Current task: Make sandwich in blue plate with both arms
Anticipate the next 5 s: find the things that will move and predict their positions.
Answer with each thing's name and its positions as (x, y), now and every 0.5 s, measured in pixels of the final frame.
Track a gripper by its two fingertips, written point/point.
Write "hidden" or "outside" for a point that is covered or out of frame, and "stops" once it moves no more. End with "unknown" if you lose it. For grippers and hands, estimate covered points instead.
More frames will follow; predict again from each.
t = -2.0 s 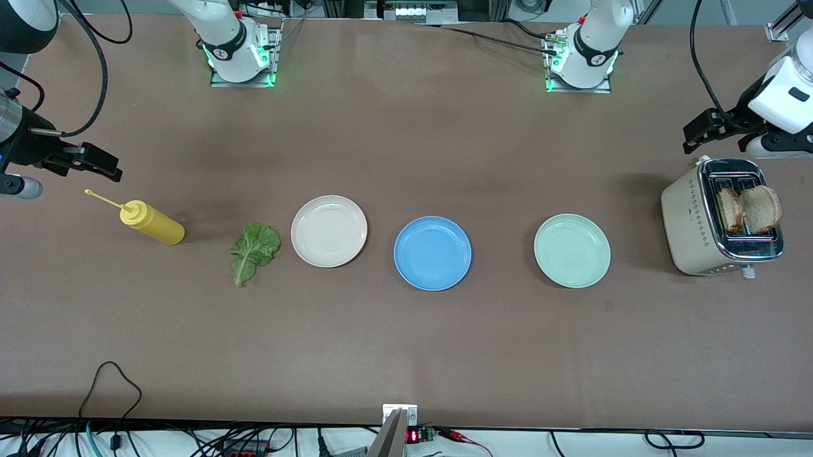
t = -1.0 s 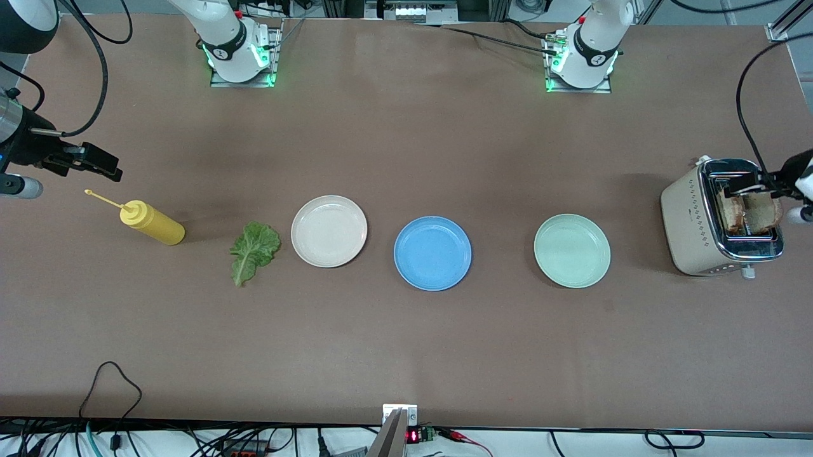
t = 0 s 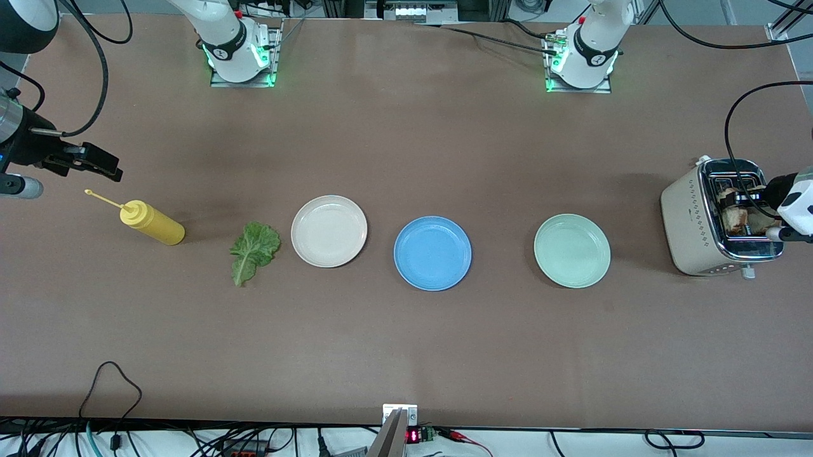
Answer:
bread slice: (732, 211) (754, 203) (649, 214) (543, 225) (436, 235) (427, 240) (427, 244) (433, 247) (439, 250) stops
robot's left gripper: (722, 204)/(733, 204) (761, 191)/(765, 191) (653, 183)/(657, 184) (516, 219)/(520, 220) (434, 221)/(438, 222) (422, 225)/(425, 225) (426, 234)/(440, 234) (439, 248)/(470, 248) (505, 257)/(542, 257) (609, 258)/(653, 255) (668, 249)/(718, 247)
robot's right gripper: (68, 172)/(117, 177) (68, 172)/(117, 177) (69, 172)/(118, 177) (69, 172)/(118, 177) (69, 172)/(118, 177) (81, 180)/(129, 185) (94, 186)/(141, 190) (123, 202)/(167, 204) (148, 221)/(188, 229) (192, 244)/(227, 257) (210, 264)/(241, 276)

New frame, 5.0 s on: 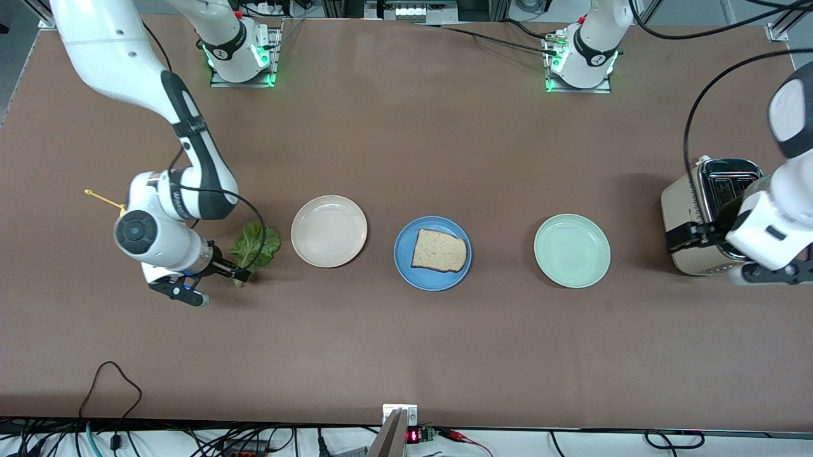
green lettuce leaf: (254, 250) (254, 250) (253, 248) (306, 244) (361, 240) (416, 236) (433, 238) (444, 240) stops
robot's left gripper: (668, 249)/(719, 246) (709, 205)/(761, 202) (712, 191)/(764, 188) (699, 190)/(749, 187) (698, 190)/(748, 188) (700, 195)/(750, 192) (698, 194)/(748, 192) (688, 193)/(738, 193) stops
robot's right gripper: (210, 264)/(241, 276) (229, 266)/(255, 278) (239, 273)/(243, 274) (229, 251)/(230, 252) (316, 226)/(317, 228) (391, 253)/(392, 254) (417, 254)/(417, 256) (419, 248)/(423, 264) (387, 240)/(398, 272) (285, 216)/(306, 243) (158, 185)/(191, 198)

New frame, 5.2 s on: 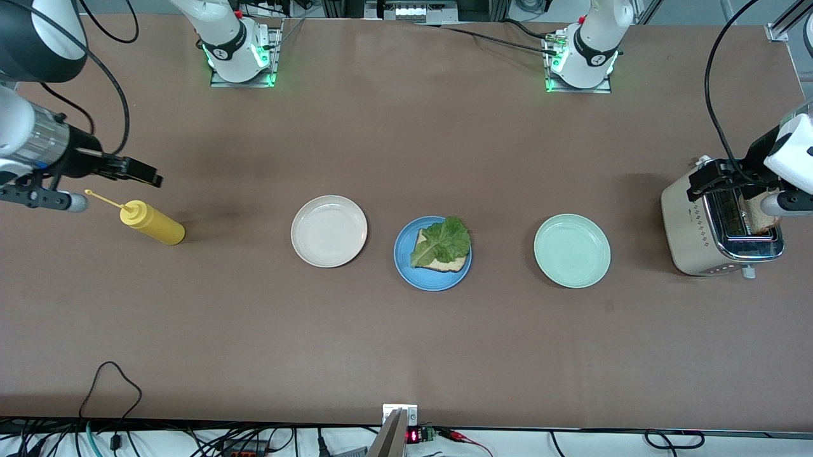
yellow mustard squeeze bottle: (151, 222) (151, 222) (151, 222) (151, 222) (151, 222) (151, 222) (151, 222) (151, 222) (153, 225) (158, 233) (168, 242)
robot's right gripper: (118, 176)/(158, 183) (76, 179)/(121, 171) (57, 192)/(93, 166) (76, 209)/(96, 177) (107, 223)/(123, 192) (129, 236)/(144, 206) (135, 244)/(149, 214) (149, 244)/(162, 214) (158, 244)/(168, 217) (167, 245)/(174, 225) (173, 258)/(182, 236)

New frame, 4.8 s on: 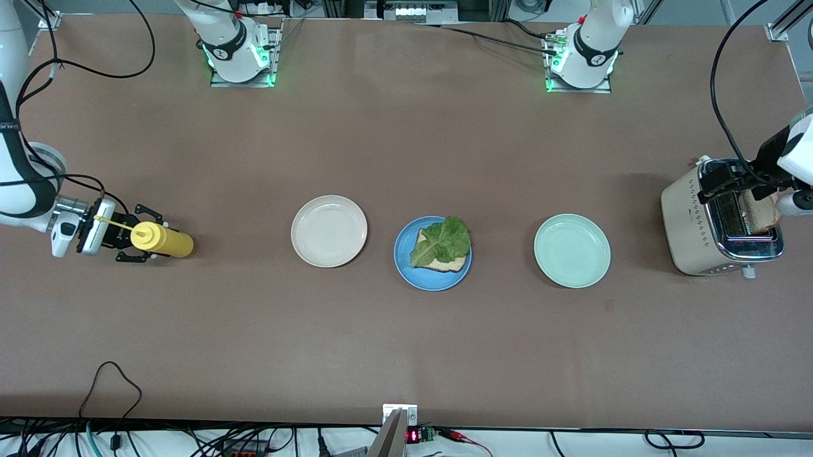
yellow mustard squeeze bottle: (161, 240) (178, 245) (236, 242) (312, 222) (367, 209) (380, 216) (353, 224) (270, 218) (195, 213) (167, 213) (165, 216)
robot's left gripper: (701, 199)/(752, 196) (699, 196)/(749, 193) (699, 195)/(749, 192) (701, 195)/(751, 192) (704, 196)/(754, 192) (706, 196)/(755, 192) (706, 196)/(755, 192) (698, 196)/(746, 194) (694, 198)/(742, 195) (740, 220)/(783, 215) (770, 218)/(809, 216)
robot's right gripper: (169, 254)/(177, 233) (183, 258)/(193, 235) (226, 251)/(240, 228) (279, 232)/(292, 211) (337, 216)/(348, 197) (349, 222)/(358, 203) (320, 239)/(331, 220) (245, 235)/(258, 213) (179, 230)/(188, 205) (170, 235)/(175, 213) (174, 236)/(179, 215)

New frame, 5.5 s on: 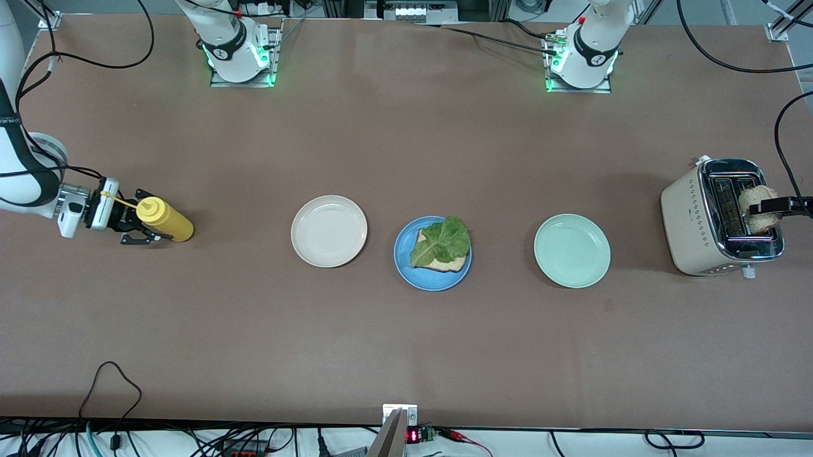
bread slice: (758, 209) (772, 200) (786, 191) (687, 200) (521, 221) (445, 226) (429, 229) (428, 239) (427, 241) stops
robot's left gripper: (752, 210)/(781, 212) (753, 203)/(759, 203) (807, 180)/(812, 181) (711, 182)/(714, 184) (525, 215)/(527, 216) (449, 216)/(451, 217) (438, 220)/(440, 220) (438, 229)/(440, 229) (437, 232)/(440, 233) (436, 241)/(455, 248) (457, 245)/(479, 255)
robot's right gripper: (171, 236)/(177, 216) (170, 235)/(176, 215) (159, 238)/(168, 207) (136, 231)/(148, 200) (79, 225)/(96, 193) (48, 216)/(65, 180) (40, 200)/(67, 163) (51, 176)/(95, 153) (64, 166)/(114, 155) (54, 168)/(106, 165) (51, 167)/(103, 166)

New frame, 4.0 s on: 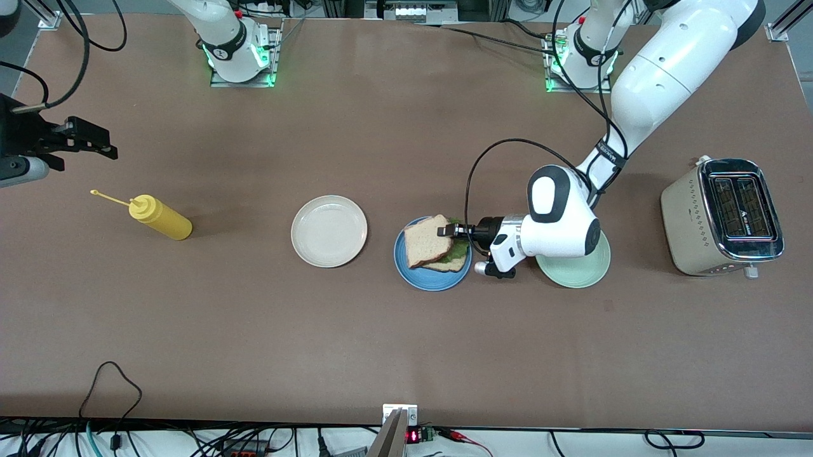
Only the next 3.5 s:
robot's left gripper: (437, 232)/(440, 233) (435, 241)/(454, 247) (456, 245)/(478, 255) (507, 255)/(536, 271) (582, 269)/(623, 279) (671, 235)/(720, 238) (680, 175)/(730, 174) (676, 149)/(725, 148)
robot's right gripper: (65, 166)/(114, 155) (54, 168)/(107, 165) (51, 167)/(103, 166) (52, 168)/(104, 166) (35, 165)/(86, 166) stops

